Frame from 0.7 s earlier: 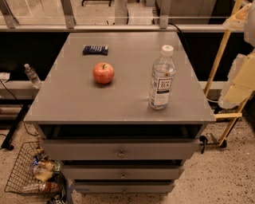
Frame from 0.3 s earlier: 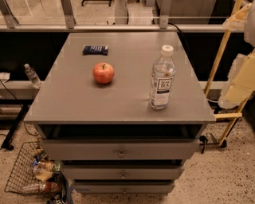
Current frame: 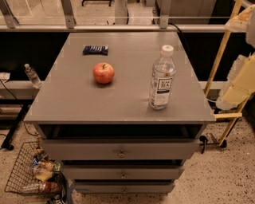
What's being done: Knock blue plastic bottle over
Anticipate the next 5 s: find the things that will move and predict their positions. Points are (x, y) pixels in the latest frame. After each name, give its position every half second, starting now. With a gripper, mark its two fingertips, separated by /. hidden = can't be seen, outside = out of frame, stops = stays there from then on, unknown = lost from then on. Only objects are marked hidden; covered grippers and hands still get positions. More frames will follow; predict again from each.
clear plastic tea bottle with white cap: (162, 80) (162, 80) (162, 80) (162, 80) (162, 80) (162, 80) (163, 78) (162, 73) (160, 65) (156, 63) (154, 71)
robot gripper with yellow fingers: (220, 106)/(226, 26) (210, 102)/(223, 39) (195, 97)/(210, 44) (177, 91)/(191, 45) (159, 84)/(173, 46) (155, 85)/(166, 51) (153, 80)/(161, 57) (151, 73)/(157, 58) (147, 68)/(152, 52) (143, 70)/(144, 52) (143, 81)/(139, 64)

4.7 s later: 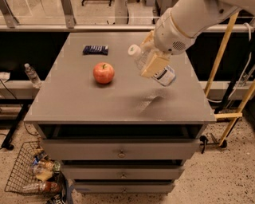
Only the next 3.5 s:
clear plastic tea bottle with white cap: (154, 67) (154, 74) (153, 81) (151, 87) (147, 90) (146, 91) (145, 94) (145, 97)
robot gripper with yellow fingers: (141, 75)/(139, 57) (144, 85)/(139, 68) (147, 95)/(138, 79) (147, 103)/(136, 88) (143, 107)/(131, 92) (142, 108)/(130, 93) (146, 110)/(125, 88) (153, 113)/(118, 80)

